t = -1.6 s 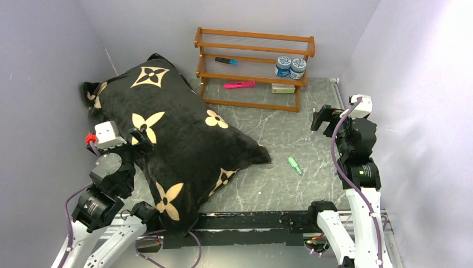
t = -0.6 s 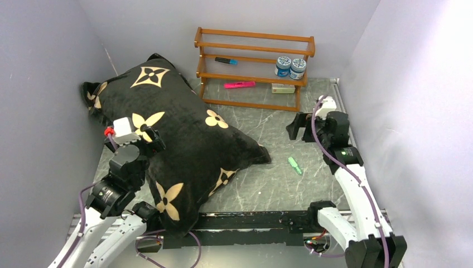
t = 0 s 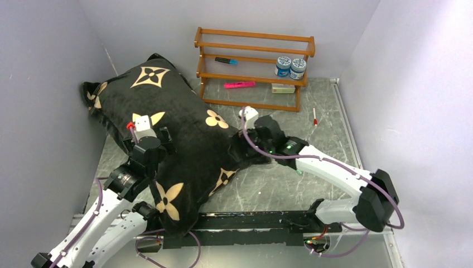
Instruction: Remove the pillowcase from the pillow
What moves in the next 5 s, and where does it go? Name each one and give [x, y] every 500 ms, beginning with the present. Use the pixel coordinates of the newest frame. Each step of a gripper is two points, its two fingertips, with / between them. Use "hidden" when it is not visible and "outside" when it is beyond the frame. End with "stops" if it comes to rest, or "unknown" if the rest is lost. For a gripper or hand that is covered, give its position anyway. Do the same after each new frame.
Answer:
pillow in black flower-patterned pillowcase: [171, 139] [174, 136] [176, 132] [194, 132] [214, 134] [219, 135] [220, 135] [220, 135] [220, 135] [220, 133] [221, 130]
robot's left gripper: [147, 145]/[170, 139] [148, 142]/[171, 137] [147, 142]/[170, 137] [146, 143]/[169, 138] [148, 146]/[170, 137] [151, 144]/[170, 131] [150, 146]/[163, 129] stops
robot's right gripper: [228, 152]/[245, 140] [215, 154]/[229, 140] [233, 137]/[234, 136] [263, 117]/[264, 117] [294, 125]/[295, 125] [290, 117]/[314, 114] [247, 144]/[265, 126] [222, 187]/[229, 163] [227, 184]/[230, 164] [230, 165]/[232, 157] [232, 154]/[232, 153]

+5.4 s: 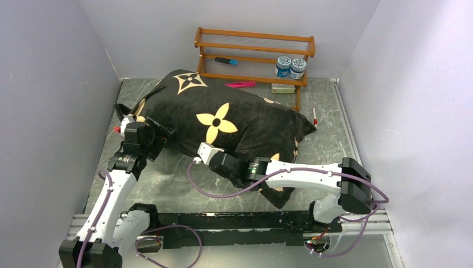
pillow in black flower-patterned pillowcase: [221, 128] [223, 124] [210, 106] [203, 131] [207, 134] [215, 128] [217, 124] [220, 121] [220, 121] [220, 120] [218, 126]
robot's left gripper: [161, 147]/[172, 130] [180, 128]/[182, 123] [174, 97]/[174, 96] [154, 106]/[154, 105] [154, 117]/[155, 117] [174, 98]/[174, 98] [181, 90]/[182, 90] [185, 90]/[185, 89] stops
robot's right gripper: [231, 153]/[232, 152] [231, 147]/[232, 147] [233, 117]/[233, 116] [228, 122]/[228, 121] [224, 131]/[224, 130] [227, 103]/[232, 98] [231, 121]/[248, 101] [218, 176]/[219, 152] [217, 170]/[214, 151] [215, 153]/[215, 150] [216, 152]/[216, 151]

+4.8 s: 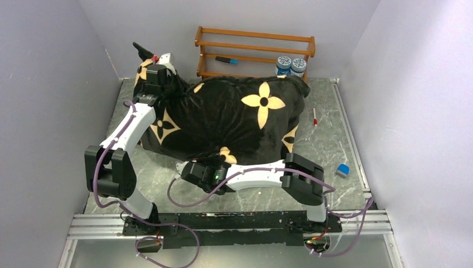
pillow in black flower-patterned pillowcase: [220, 119] [217, 134] [214, 148] [213, 144] [215, 140] [215, 139] [215, 139] [215, 139] [215, 139] [215, 138] [220, 135]
robot's left gripper: [188, 90]/[188, 90] [182, 101]/[183, 101] [179, 117]/[183, 116] [165, 114]/[181, 111] [145, 124]/[167, 118] [139, 126]/[163, 121] [154, 126]/[178, 130] [155, 126]/[179, 129] [157, 125]/[181, 124] [159, 123]/[183, 124] [154, 122]/[178, 124]
robot's right gripper: [216, 152]/[216, 151] [215, 159]/[215, 158] [223, 168]/[223, 167] [221, 169]/[225, 156] [225, 147]/[242, 128] [243, 128]/[266, 119] [274, 123]/[297, 125] [277, 126]/[295, 133] [266, 133]/[279, 140] [268, 132]/[269, 132] [288, 122]/[288, 122]

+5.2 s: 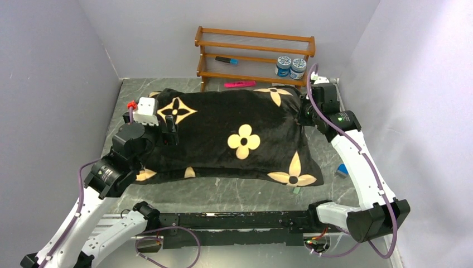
pillow in black flower-patterned pillowcase: [224, 134] [236, 132] [244, 130] [244, 130] [258, 127] [267, 129] [269, 131] stops
robot's left gripper: [152, 122]/[177, 124] [157, 127]/[181, 128] [171, 138]/[193, 137] [169, 143]/[189, 141] [203, 144]/[204, 144] [218, 143]/[222, 144] [196, 140]/[213, 140] [173, 141]/[195, 139] [181, 142]/[201, 141] [186, 149]/[205, 147] [177, 160]/[197, 156]
robot's right gripper: [298, 117]/[299, 117] [312, 110]/[313, 110] [317, 106]/[318, 106] [317, 104]/[318, 104] [330, 97]/[331, 97] [333, 99]/[334, 99] [310, 98]/[326, 100] [243, 120]/[263, 115] [211, 134]/[233, 124] [218, 134]/[240, 124] [230, 134]/[253, 126]

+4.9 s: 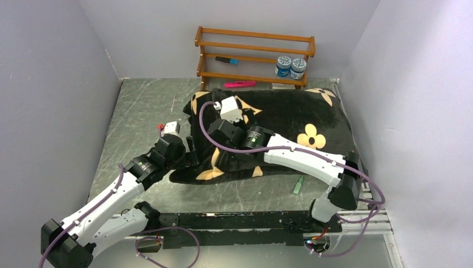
robot's left gripper: [178, 159]/[198, 156] [176, 160]/[196, 156] [188, 143]/[207, 141] [203, 131]/[221, 128] [212, 130]/[231, 127] [208, 133]/[228, 132] [193, 145]/[206, 143] [201, 149]/[204, 148] [204, 150]/[204, 150] [203, 150]/[203, 150] [199, 145]/[199, 145]
robot's right gripper: [229, 134]/[252, 126] [235, 135]/[259, 128] [242, 134]/[267, 128] [238, 136]/[262, 129] [238, 135]/[261, 129] [237, 135]/[260, 129] [236, 135]/[258, 129] [230, 138]/[251, 129] [215, 138]/[235, 128] [232, 133]/[241, 129] [251, 127]/[251, 127]

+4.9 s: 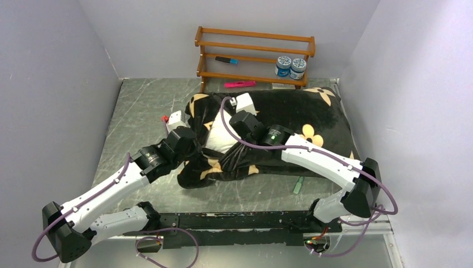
robot's left gripper: [200, 146]/[200, 146] [193, 149]/[193, 149] [195, 154]/[195, 154] [196, 155]/[196, 155] [197, 156]/[197, 156] [197, 157]/[197, 157] [197, 157]/[197, 157] [196, 160]/[196, 160] [196, 160]/[196, 160] [198, 155]/[198, 155] [202, 152]/[204, 152]
robot's right gripper: [249, 128]/[249, 128] [255, 128]/[256, 128] [245, 133]/[247, 131] [211, 142]/[219, 136] [204, 156]/[215, 148] [207, 157]/[224, 147] [206, 155]/[226, 146] [208, 157]/[227, 149] [218, 151]/[218, 150] [225, 137]/[225, 137] [221, 139]/[222, 139]

